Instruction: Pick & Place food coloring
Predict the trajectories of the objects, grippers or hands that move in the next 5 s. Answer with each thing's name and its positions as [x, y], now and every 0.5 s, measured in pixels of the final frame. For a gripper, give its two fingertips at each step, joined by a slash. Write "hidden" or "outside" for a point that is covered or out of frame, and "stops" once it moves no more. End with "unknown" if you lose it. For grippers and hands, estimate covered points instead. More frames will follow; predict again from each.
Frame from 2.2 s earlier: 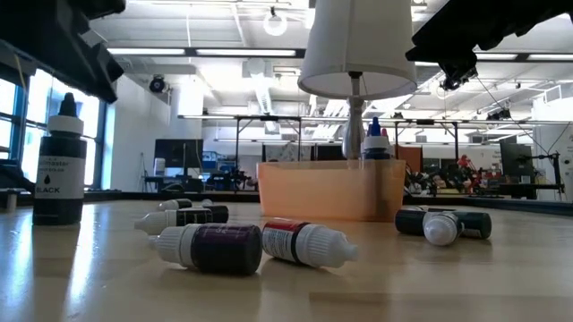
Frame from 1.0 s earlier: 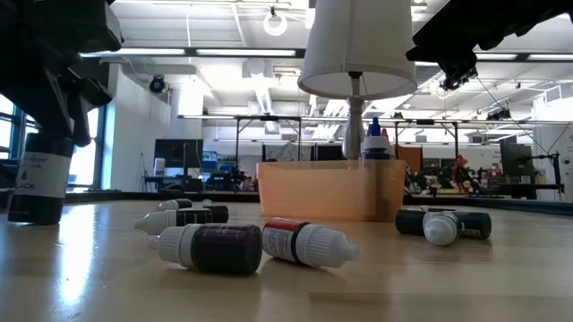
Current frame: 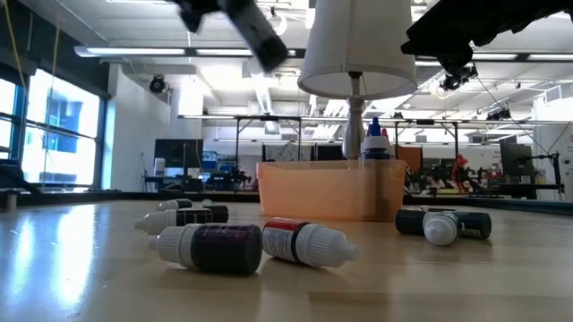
large black food coloring bottle: [256, 30] [304, 92] [353, 154] [345, 175] stops
small dark dropper bottle: [452, 216] [452, 216] [452, 216] [452, 216] [452, 216] [452, 216] [452, 216] [452, 216] [452, 216] [461, 217] [474, 218]
robot's left gripper: [258, 4]/outside [327, 100]/[332, 96] [362, 139]/[367, 135] [361, 151]/[365, 149] [367, 143]/[374, 140] [320, 71]/[324, 61] [228, 51]/[228, 47] [175, 124]/[180, 116] [171, 175]/[178, 171] [175, 178]/[182, 173] [174, 178]/[182, 174]
robot's right gripper: [406, 35]/[400, 47] [407, 37]/[401, 49] [408, 41]/[403, 52] [410, 41]/[404, 53] [410, 41]/[404, 53] [418, 40]/[410, 54] [427, 80]/[416, 93] [405, 95]/[398, 106] [422, 158]/[418, 163] [445, 223]/[441, 223] [457, 237]/[451, 233]

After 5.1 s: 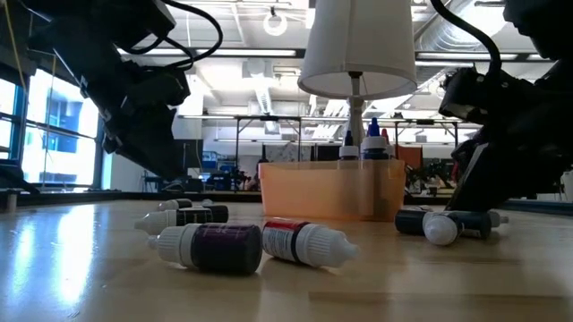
small dark dropper bottle: [477, 218] [372, 126] [327, 127] [321, 190] [313, 207] stops
small dark dropper bottle: [176, 206] [176, 206] [176, 206] [176, 206] [176, 206] [183, 204] [221, 196] [258, 188] [287, 187] [281, 207] [281, 207]
small dark dropper bottle: [207, 206] [207, 206] [207, 206] [207, 206] [207, 206] [207, 206] [209, 206] [211, 207] [214, 207] [219, 207] [219, 207]
robot's left gripper: [174, 178]/[182, 174] [175, 178]/[182, 173] [178, 176]/[186, 171] [181, 177]/[189, 172] [168, 210]/[176, 210] [182, 209]/[184, 209] [277, 99]/[282, 95] [291, 149]/[297, 146] [311, 141]/[319, 135] [325, 112]/[333, 105] [322, 113]/[330, 106]
robot's right gripper: [457, 237]/[452, 234] [359, 128]/[358, 129] [305, 141]/[307, 139] [304, 158]/[306, 156] [304, 109]/[305, 112] [384, 31]/[377, 44] [450, 99]/[432, 115] [434, 102]/[420, 106] [441, 144]/[428, 144] [427, 201]/[411, 190] [421, 230]/[409, 224]

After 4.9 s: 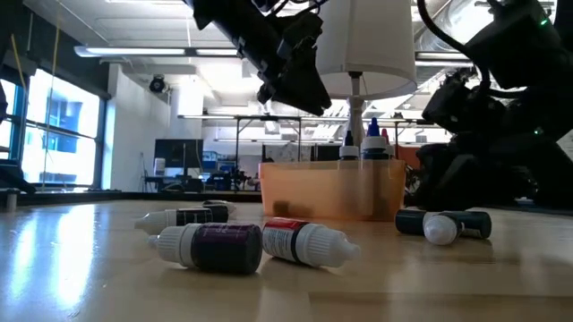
small dark dropper bottle: [419, 213] [433, 206] [364, 196] hidden hidden hidden hidden hidden hidden hidden hidden
small dark dropper bottle: [219, 207] [219, 207] [219, 207] [219, 207] [219, 207] [219, 207] [214, 206] [209, 205] [208, 203] [238, 183] [279, 156]
small green dropper bottle: [459, 224] [460, 225] [476, 226] [486, 227] stops
robot's left gripper: [323, 113]/[331, 107] [265, 70]/[270, 61] [244, 36]/[247, 25] [214, 62]/[217, 56] [197, 152]/[205, 146] [211, 193]/[221, 192] [216, 194]/[226, 193] [210, 216]/[220, 217] [214, 214]/[223, 216] [221, 213]/[225, 214] [303, 122]/[308, 121]
robot's right gripper: [421, 230]/[408, 222] [426, 204]/[418, 205] [323, 110]/[322, 107] [324, 128]/[322, 122] [370, 70]/[364, 73] [454, 142]/[441, 144] [450, 149]/[438, 150] [454, 149]/[441, 151] [455, 149]/[441, 151] [454, 149]/[441, 151] [449, 149]/[437, 150]

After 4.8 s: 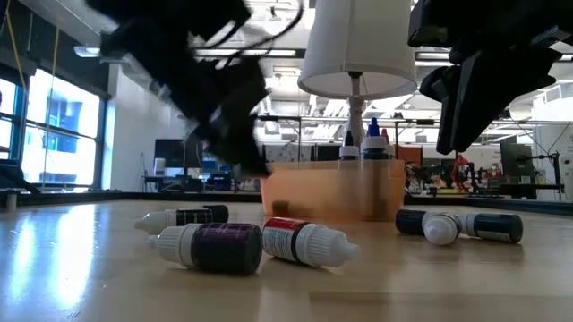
small dark dropper bottle: [253, 173] [308, 137] [300, 176] [305, 199] hidden hidden hidden hidden hidden hidden hidden
small green dropper bottle: [485, 227] [485, 227] [485, 227] [485, 227] [483, 227] [482, 226] [392, 150] [303, 73] [309, 140] [315, 207] [315, 207]
small blue dropper bottle: [426, 223] [426, 223] [426, 223] [426, 223] [425, 223] [424, 224] [395, 220] [366, 217] [385, 218] [405, 218] [420, 219]
small red dropper bottle: [442, 228] [442, 228] [442, 228] [442, 228] [441, 228] [441, 228] [430, 231] [420, 234] stops
robot's left gripper: [263, 175]/[268, 175] [318, 140]/[323, 139] [312, 180]/[316, 179] [311, 177]/[321, 177] [282, 111]/[291, 103] [267, 90]/[274, 80] [255, 58]/[258, 42] [245, 34]/[246, 14] [241, 37]/[241, 16] [216, 73]/[218, 54] [200, 154]/[205, 141]
robot's right gripper: [454, 149]/[441, 151] [452, 148]/[441, 151] [465, 146]/[450, 151] [490, 135]/[472, 144] [501, 204]/[486, 207] [484, 246]/[472, 243] [463, 216]/[456, 218] [298, 81]/[298, 81] [308, 142]/[308, 141] [320, 132]/[319, 132] [351, 116]/[345, 118]

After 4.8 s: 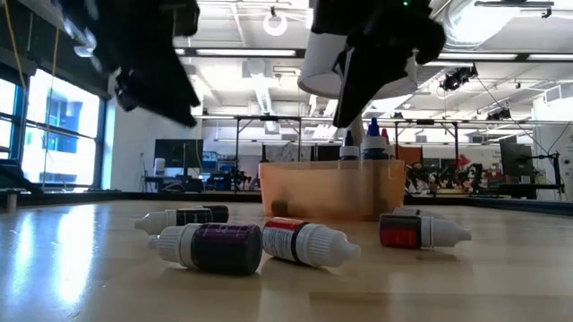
small dark dropper bottle: [204, 215] [204, 215] [201, 214] [187, 212] stops
robot's left gripper: [197, 120]/[201, 100] [205, 193]/[212, 186] [204, 220]/[213, 222] [211, 213]/[221, 217] [209, 225]/[219, 226] [228, 209]/[229, 209] [235, 215]/[235, 215] [240, 216]/[240, 216] [230, 215]/[229, 215] [197, 176]/[184, 175] [197, 179]/[182, 182]
robot's right gripper: [341, 124]/[336, 124] [380, 101]/[367, 105] [397, 91]/[382, 97] [398, 91]/[384, 97] [398, 91]/[384, 98] [399, 91]/[384, 98] [403, 92]/[388, 98] stops

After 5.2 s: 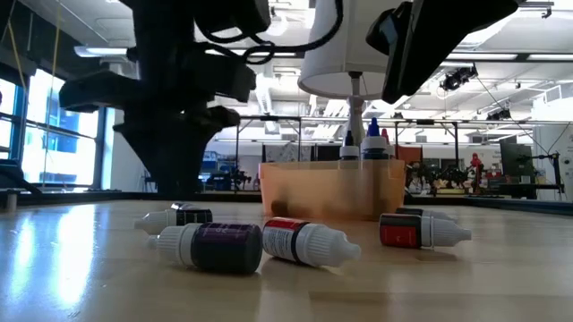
small dark dropper bottle: [187, 211] [177, 212] [202, 211] [262, 179] [300, 182] hidden hidden hidden hidden hidden hidden
small blue dropper bottle: [423, 219] [423, 219] [423, 219] [423, 219] [423, 219] [424, 219] [427, 219] [401, 163] [333, 114] [306, 153] [312, 199]
robot's left gripper: [190, 194]/[175, 196] [189, 220]/[173, 225] [210, 216]/[205, 218] [299, 126]/[300, 129] [306, 160]/[308, 162] [297, 117]/[300, 119] [219, 65]/[223, 66] [143, 74]/[148, 76] [167, 136]/[173, 137] [196, 136]/[200, 134] [195, 138]/[201, 133]
robot's right gripper: [404, 92]/[388, 99] [404, 93]/[388, 99] [422, 86]/[403, 96] [477, 108]/[456, 115] [452, 186]/[444, 186] [430, 200]/[424, 201] [426, 240]/[418, 235] [420, 229]/[415, 227] [302, 66]/[303, 65] [309, 151]/[309, 150] [301, 124]/[303, 126]

